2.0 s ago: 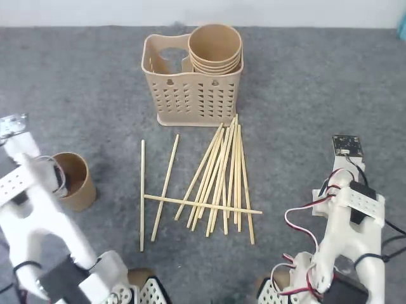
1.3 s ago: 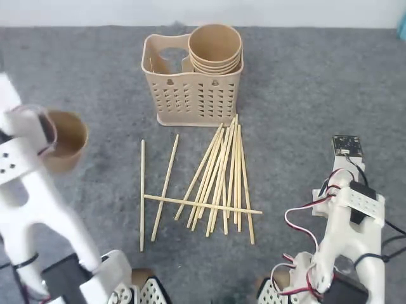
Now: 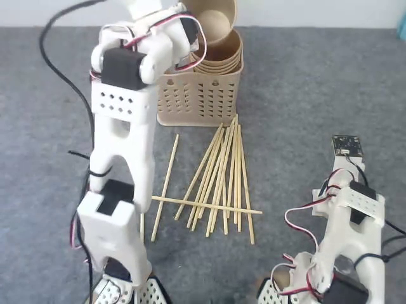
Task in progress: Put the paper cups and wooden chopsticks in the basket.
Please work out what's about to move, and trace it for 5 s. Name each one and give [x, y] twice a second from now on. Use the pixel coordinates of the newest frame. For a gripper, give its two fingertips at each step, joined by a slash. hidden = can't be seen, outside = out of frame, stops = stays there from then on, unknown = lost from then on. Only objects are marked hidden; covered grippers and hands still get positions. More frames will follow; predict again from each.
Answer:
brown paper cup: [209, 18] [212, 29] [215, 41] [216, 43] [216, 43] [216, 43] [216, 43] [216, 43] [216, 43] [216, 43] hidden
wooden chopstick: [203, 205] [203, 205] [203, 205] [203, 205] [203, 205] [203, 205] [202, 204] [198, 198] [185, 171] [169, 94] [158, 23]
left gripper: [183, 27]/[191, 25] [172, 27]/[190, 22] [160, 27]/[189, 18] [69, 96]/[95, 86] [41, 187]/[57, 179] [42, 199]/[55, 190] [42, 197]/[55, 188] [43, 196]/[56, 188] [44, 195]/[57, 187] [49, 198]/[61, 191] [52, 200]/[63, 193]
right gripper: [327, 200]/[334, 201] [327, 200]/[334, 201] [327, 200]/[334, 201] [319, 202]/[325, 202] [272, 204]/[278, 199] [216, 214]/[221, 202] [197, 211]/[200, 200] [187, 200]/[189, 193] [180, 173]/[182, 167] [157, 83]/[162, 78] [157, 13]/[164, 12]

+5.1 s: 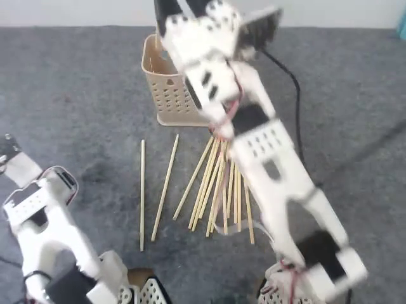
wooden chopstick: [156, 9] [176, 22] [179, 40] [165, 54] [162, 56] stops
wooden chopstick: [142, 196] [142, 196] [142, 196] [142, 196] [142, 196] [142, 196] [142, 196] [140, 194] [138, 193] [135, 192] [130, 193]
left gripper: [52, 200]/[63, 193] [52, 200]/[63, 193] [52, 201]/[63, 193] [58, 199]/[71, 191] [88, 193]/[107, 190] [114, 175]/[137, 176] [131, 169]/[150, 170] [134, 170]/[147, 171] [137, 171]/[145, 172] [136, 169]/[141, 169] [130, 167]/[135, 168]
right gripper: [158, 0]/[165, 0] [172, 0]/[178, 0] [187, 3]/[201, 0] [251, 64]/[264, 60] [288, 139]/[299, 138] [287, 191]/[298, 192] [286, 193]/[296, 194] [286, 193]/[296, 194] [286, 193]/[296, 194] [286, 193]/[296, 194] [277, 190]/[289, 190]

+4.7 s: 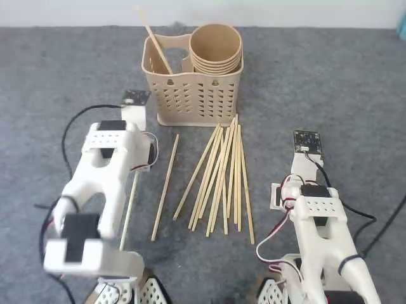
wooden chopstick: [133, 192] [128, 193] hidden hidden hidden hidden hidden hidden hidden hidden [117, 191]
wooden chopstick: [246, 189] [246, 189] [246, 189] [248, 189] [252, 189] [254, 188] [255, 187] [251, 138] [244, 57] [173, 22] [174, 27]
wooden chopstick: [239, 178] [239, 178] [239, 178] [243, 172] [247, 169] [249, 169] [248, 168] [246, 168] stops
left gripper: [134, 166]/[139, 167] [127, 168]/[132, 169] [117, 160]/[123, 159] [117, 160]/[123, 159] [118, 160]/[124, 160] [113, 160]/[119, 158] stops
right gripper: [286, 193]/[296, 194] [271, 189]/[284, 187] [244, 181]/[260, 179] [242, 171]/[258, 170] [249, 168]/[259, 167] [251, 167]/[257, 167] [252, 162]/[257, 162] [251, 112]/[258, 111] [250, 30]/[259, 29] [167, 0]/[174, 0] [164, 0]/[172, 0]

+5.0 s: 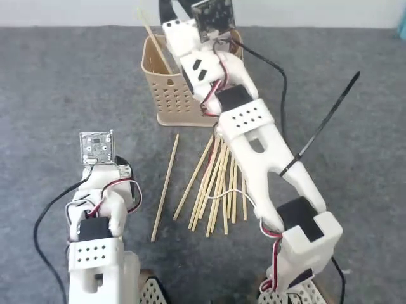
wooden chopstick: [117, 191] [117, 191] [115, 190] [107, 179] [85, 124] [98, 56] [133, 29] [157, 41] [187, 58] stops
wooden chopstick: [174, 27] [185, 51] [190, 56] stops
left gripper: [112, 158]/[118, 157] [112, 157]/[118, 156] [110, 156]/[116, 155] [96, 148]/[103, 146] [69, 97]/[76, 94] [79, 37]/[88, 34] [118, 11]/[126, 10] [130, 29]/[159, 27] [114, 76]/[151, 77] [134, 162]/[167, 165] [150, 168]/[177, 171]
right gripper: [164, 0]/[172, 0] [180, 36]/[188, 35] [187, 29]/[200, 27] [266, 131]/[271, 128] [275, 183]/[281, 181] stops

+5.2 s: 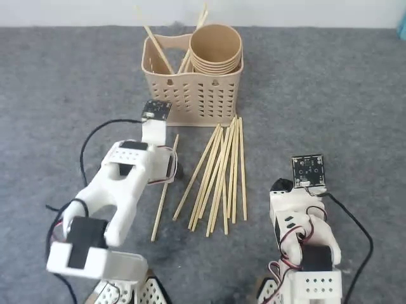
wooden chopstick: [165, 187] [161, 192] [157, 196] [152, 188] [147, 169] [145, 164] stops
wooden chopstick: [243, 169] [243, 169] [243, 169] [243, 169] [243, 169] [243, 169] [243, 169] [243, 174] [246, 171] [251, 132] [232, 68]
left gripper: [156, 170]/[180, 173] [161, 174]/[173, 176] [162, 176]/[167, 177] [154, 168]/[160, 168] [144, 157]/[150, 156] [142, 153]/[148, 152] stops
right gripper: [276, 181]/[282, 179] [276, 181]/[282, 179] [271, 179]/[278, 177] [258, 179]/[268, 176] [244, 175]/[257, 171] [237, 167]/[251, 164] [239, 165]/[251, 163] [239, 163]/[247, 162] [242, 154]/[248, 153] [247, 116]/[253, 115] [230, 52]/[238, 50]

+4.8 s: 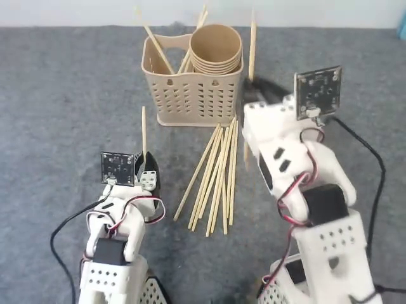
wooden chopstick: [145, 165] [140, 163] [140, 163] [140, 161] [140, 161] [138, 139] [134, 102] [131, 65] [154, 29] [160, 39] [155, 54]
wooden chopstick: [250, 89] [204, 38] [176, 14] [186, 53] stops
left gripper: [141, 153]/[148, 152] [136, 151]/[142, 150] [136, 151]/[143, 150] [136, 150]/[143, 149] [136, 150]/[143, 149] [133, 128]/[140, 126] [127, 91]/[136, 89] [122, 55]/[132, 52] [144, 10]/[152, 9] [152, 11]/[164, 12] [133, 36]/[157, 37]
right gripper: [247, 79]/[255, 77] [204, 12]/[211, 9] [171, 0]/[178, 0] [186, 23]/[204, 18] [223, 87]/[233, 83] [244, 129]/[251, 126] [254, 157]/[260, 154] [263, 185]/[270, 182] [267, 196]/[273, 194] [266, 193]/[272, 191] [265, 192]/[271, 190]

